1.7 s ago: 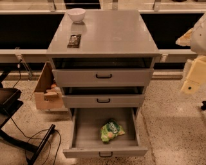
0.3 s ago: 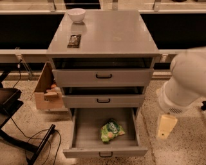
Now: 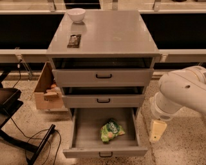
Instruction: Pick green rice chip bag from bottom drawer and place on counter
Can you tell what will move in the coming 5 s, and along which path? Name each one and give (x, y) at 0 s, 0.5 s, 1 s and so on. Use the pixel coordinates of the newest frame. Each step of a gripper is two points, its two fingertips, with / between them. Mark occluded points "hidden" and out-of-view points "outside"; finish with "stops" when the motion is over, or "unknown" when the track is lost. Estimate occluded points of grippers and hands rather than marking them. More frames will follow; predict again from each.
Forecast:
robot gripper: (150, 99)/(153, 142) (149, 102)/(152, 143) (148, 106)/(152, 142) (147, 109)/(150, 142) (143, 111)/(145, 141) (136, 112)/(139, 140) (127, 113)/(131, 139) (118, 114)/(123, 139) (110, 116)/(116, 139) (106, 122)/(109, 137) (105, 124)/(108, 136)

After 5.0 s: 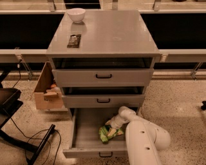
green rice chip bag: (110, 132) (110, 132) (111, 128) (111, 122) (112, 116) (112, 122) (113, 129) (116, 127) (122, 104) (129, 82) (132, 73)
robot gripper: (105, 124)/(108, 136) (105, 125)/(108, 136) (106, 121)/(108, 131) (107, 115)/(109, 124) (108, 109)/(109, 117) (108, 115)/(109, 123) (110, 121)/(110, 130) (113, 118)/(113, 128) (118, 94)/(118, 105) (124, 72)/(124, 83) (126, 63)/(127, 74)

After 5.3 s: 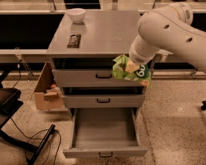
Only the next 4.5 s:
green rice chip bag: (132, 71) (138, 51) (144, 32) (143, 21) (128, 27) (118, 31) stops
robot gripper: (126, 61)/(127, 72) (132, 41)/(132, 53) (138, 22)/(138, 34) (137, 12)/(137, 23) (124, 18)/(124, 30) (116, 23)/(115, 34) (116, 23)/(115, 33) (116, 19)/(116, 42) (117, 11)/(118, 48) (133, 3)/(132, 32)

